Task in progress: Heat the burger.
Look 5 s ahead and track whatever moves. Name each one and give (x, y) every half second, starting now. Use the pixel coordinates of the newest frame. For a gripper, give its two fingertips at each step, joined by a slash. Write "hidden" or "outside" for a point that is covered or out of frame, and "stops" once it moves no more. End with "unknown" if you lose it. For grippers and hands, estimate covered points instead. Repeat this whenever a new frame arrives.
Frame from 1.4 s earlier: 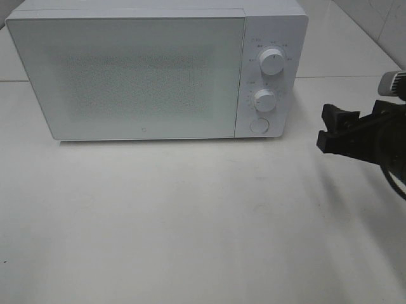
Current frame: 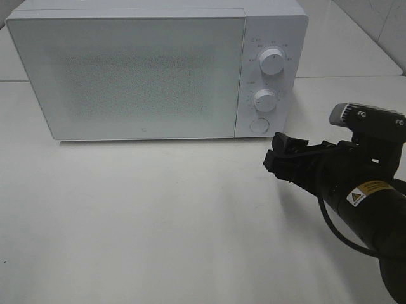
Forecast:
white microwave door: (135, 78) (135, 78) (135, 78) (135, 78) (135, 78) (135, 78) (135, 78) (135, 78) (135, 78) (135, 78) (119, 104)
right gripper: (275, 142)/(280, 137) (281, 148)/(284, 143) (288, 154)/(288, 149) (284, 154)/(283, 148) (272, 149)/(272, 144) (265, 142)/(264, 137) (260, 133)/(260, 128) (258, 129)/(258, 123) stops

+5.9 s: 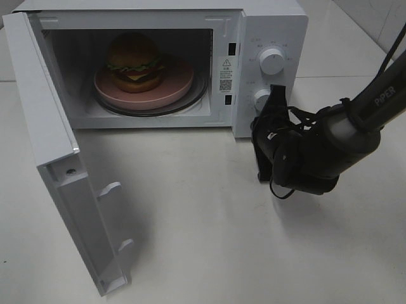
right gripper: (256, 126)/(256, 121) (260, 136)/(260, 130) (259, 146)/(261, 140) (255, 158)/(260, 149) (250, 169)/(259, 158) (240, 173)/(257, 160) (246, 171)/(270, 158) (259, 170)/(261, 153) (273, 163)/(270, 134) (263, 158)/(259, 128) (230, 142)/(228, 113)

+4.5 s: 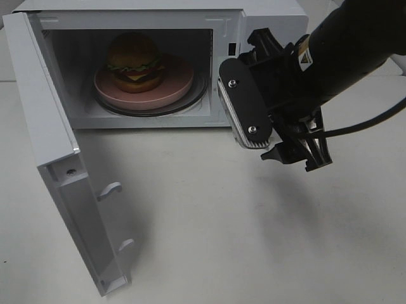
pink plate: (144, 82) (144, 82) (144, 82) (144, 82) (144, 82) (144, 82) (147, 83) (150, 85) (153, 87) (155, 91) (153, 93)
burger: (134, 63) (134, 63) (134, 63) (134, 63) (134, 63) (134, 63) (138, 63) (143, 63) (147, 65) (149, 69) (148, 70)
right gripper: (263, 158)/(259, 128) (230, 142)/(228, 113) (199, 128)/(198, 100) (178, 123)/(179, 96) (165, 123)/(166, 96) (151, 122)/(153, 95) (150, 117)/(151, 99) (152, 111)/(153, 105) (150, 113)/(151, 106) (153, 117)/(154, 111) (155, 122)/(155, 115)

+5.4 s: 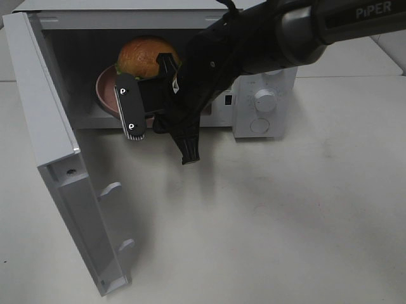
pink plate: (152, 94) (156, 100) (168, 108) (191, 118) (217, 127) (243, 138) (273, 148) (323, 143) (376, 140) (396, 141) hidden
burger: (148, 72) (150, 79) (162, 86) (184, 94) (211, 100) (240, 108) (271, 115) (324, 110) (380, 111) (402, 116) hidden
right gripper: (156, 126)/(157, 119) (174, 131)/(174, 124) (197, 139)/(196, 131) (223, 151)/(221, 143) (244, 170)/(243, 161) (270, 195)/(267, 184) (305, 213)/(300, 199) (351, 205)/(347, 191) (387, 195)/(383, 184) outside outside

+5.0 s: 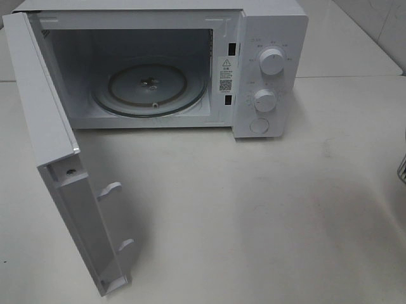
pink plate: hidden hidden hidden hidden (404, 219) (402, 213) (401, 209) stops
right gripper: outside outside (403, 236)/(402, 222) (398, 239)/(399, 226) (391, 242)/(395, 231) (375, 237)/(391, 224) (358, 225)/(386, 217) outside outside outside outside

